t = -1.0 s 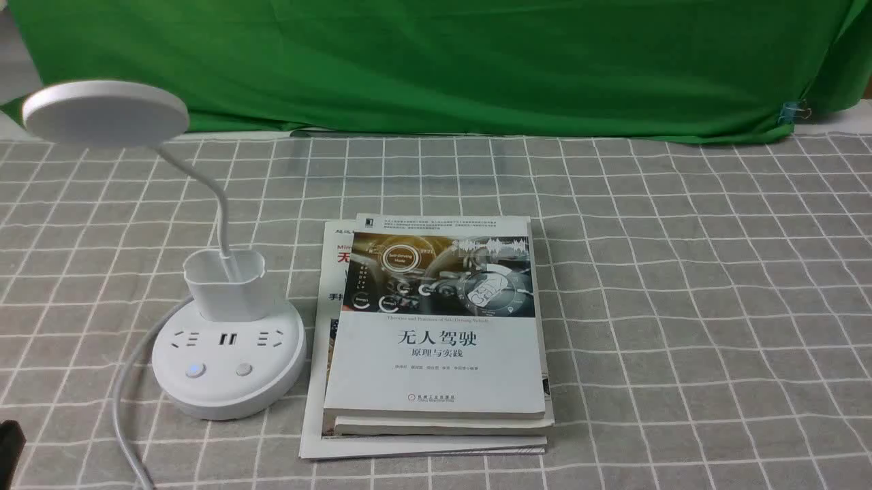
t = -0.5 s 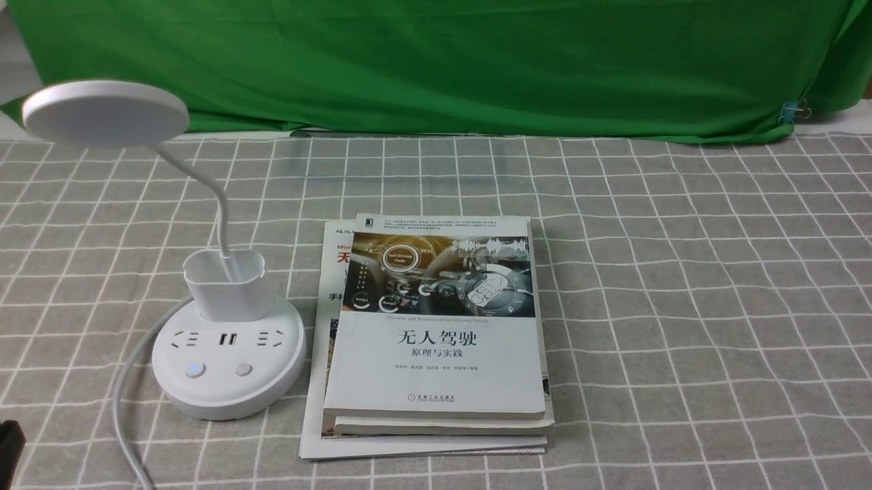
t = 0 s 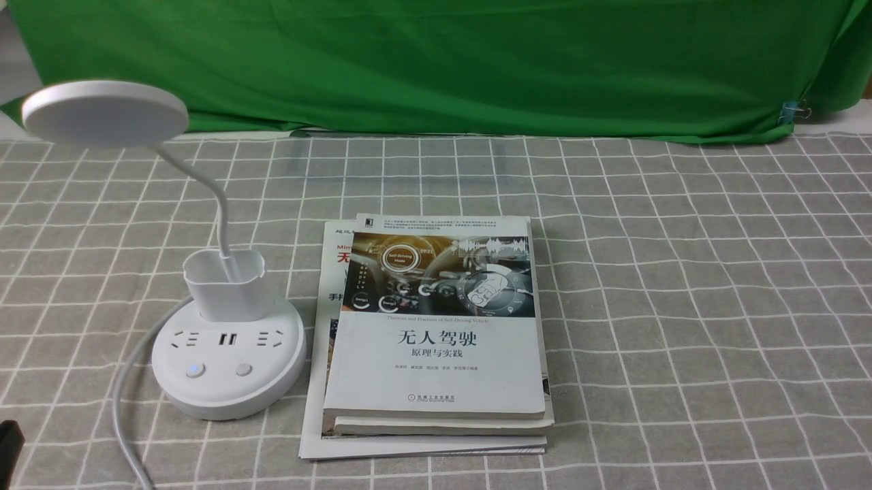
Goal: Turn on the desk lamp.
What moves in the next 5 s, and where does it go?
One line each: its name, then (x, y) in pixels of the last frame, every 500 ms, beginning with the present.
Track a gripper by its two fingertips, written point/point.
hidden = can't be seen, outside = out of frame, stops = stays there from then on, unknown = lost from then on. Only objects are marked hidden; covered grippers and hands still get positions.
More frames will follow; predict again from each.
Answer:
robot's left gripper: outside/(1, 435) outside outside outside/(1, 285) (151, 377)/(153, 377) (216, 356)/(218, 356) (237, 354)/(239, 355) (238, 356)/(241, 356) (240, 354)/(242, 354) (245, 356)/(247, 356) (246, 349)/(248, 349)

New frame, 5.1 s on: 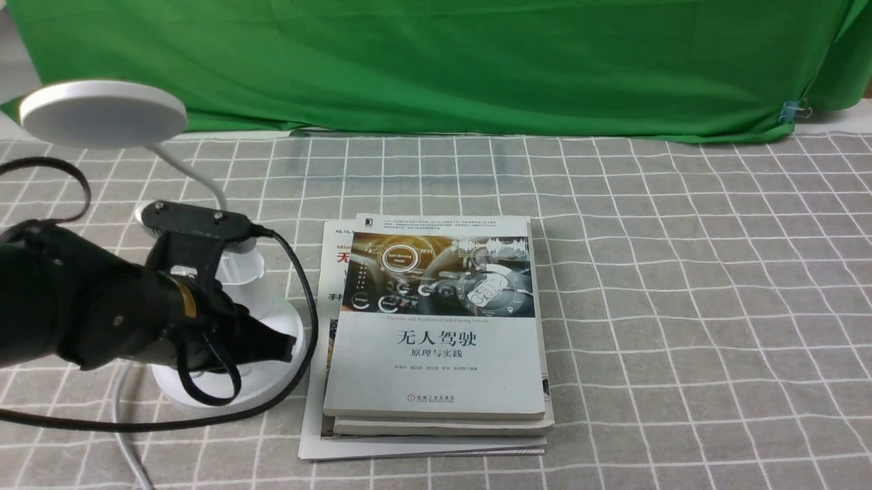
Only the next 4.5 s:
robot's left gripper: (243, 343)/(245, 343) (243, 359)/(246, 359) (242, 347)/(244, 348) (175, 393)/(178, 394) (40, 354)/(43, 354) (22, 357)/(25, 358) outside (6, 434)/(9, 434) stops

